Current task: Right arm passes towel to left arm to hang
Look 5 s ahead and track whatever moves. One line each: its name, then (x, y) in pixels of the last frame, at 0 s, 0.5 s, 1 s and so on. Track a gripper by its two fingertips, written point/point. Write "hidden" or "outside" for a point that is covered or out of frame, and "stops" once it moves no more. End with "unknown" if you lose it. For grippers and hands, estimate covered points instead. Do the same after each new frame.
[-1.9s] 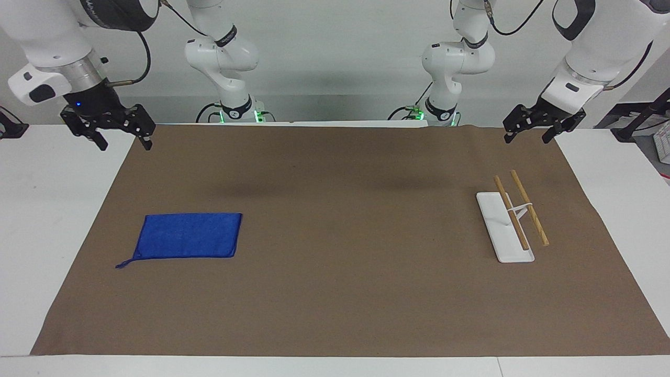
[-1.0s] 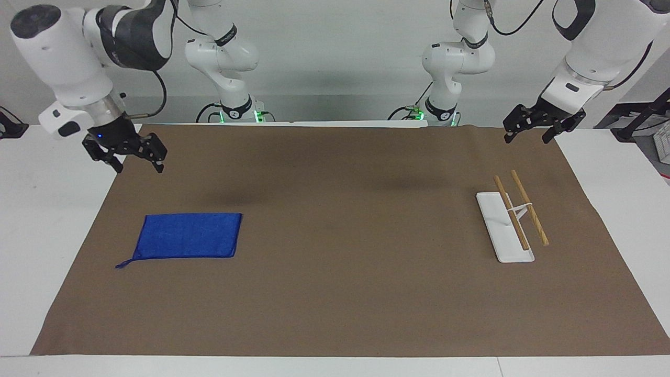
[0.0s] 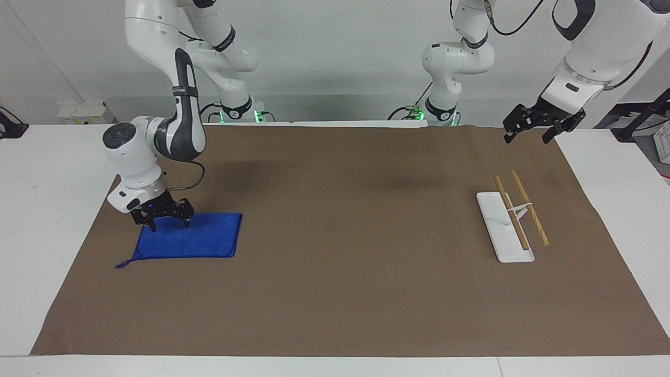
blue towel: (188, 236) (188, 236) (193, 235) (211, 231) (269, 208) (341, 190) (401, 175) (408, 171) stops
robot's left gripper: (510, 140)/(545, 140) (510, 140)/(545, 140) (510, 140)/(545, 140) (510, 140)/(545, 140) (507, 143)/(538, 135) (481, 165)/(493, 146) (449, 182)/(445, 158) (441, 183)/(434, 160) (437, 181)/(428, 157) (430, 184)/(422, 168) (433, 186)/(426, 172)
robot's right gripper: (154, 228)/(185, 224) (160, 232)/(188, 228) (169, 232)/(183, 230) (189, 226)/(191, 226) (255, 197)/(257, 197) (336, 178)/(337, 179) (395, 162)/(396, 163) (401, 158)/(402, 158) stops

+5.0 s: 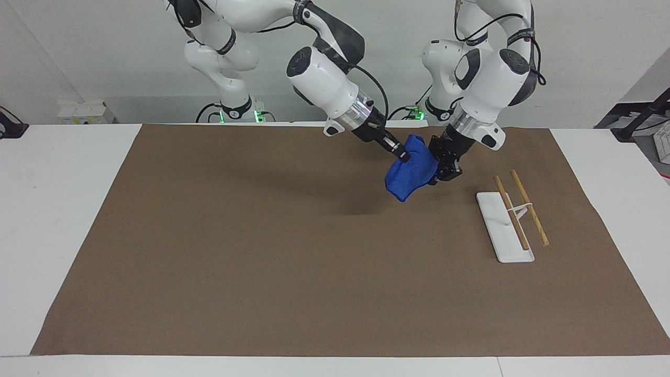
blue towel: (411, 169) (414, 171) (415, 178) (434, 196) (475, 202) (504, 208) (526, 217) (532, 219) (537, 221) (530, 224) (526, 225)
robot's left gripper: (433, 185)/(426, 173) (431, 183)/(430, 183) (431, 184)/(430, 183) (445, 190)/(445, 190) (493, 198)/(493, 198) (522, 205)/(522, 204) (548, 212)/(548, 211) (561, 211)/(561, 211) (573, 211)/(573, 210) (557, 210)/(557, 209) (557, 207)/(557, 205)
robot's right gripper: (405, 157)/(406, 158) (405, 157)/(406, 158) (403, 156)/(407, 159) (360, 179)/(382, 183) (241, 206)/(270, 205) (150, 184)/(184, 188) (144, 168)/(180, 171) stops

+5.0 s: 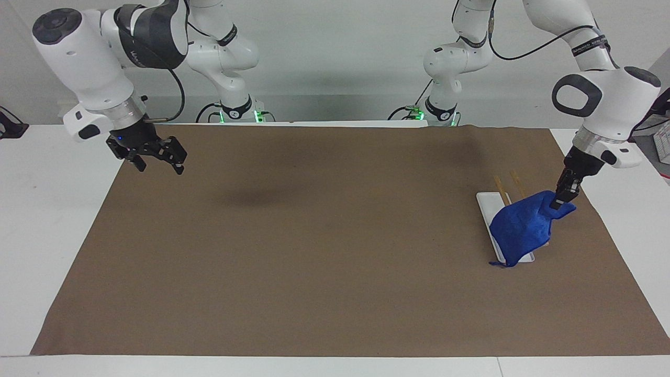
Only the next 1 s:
robot's left gripper: (556, 207)/(556, 205) (578, 202)/(580, 185) (553, 175)/(570, 158)

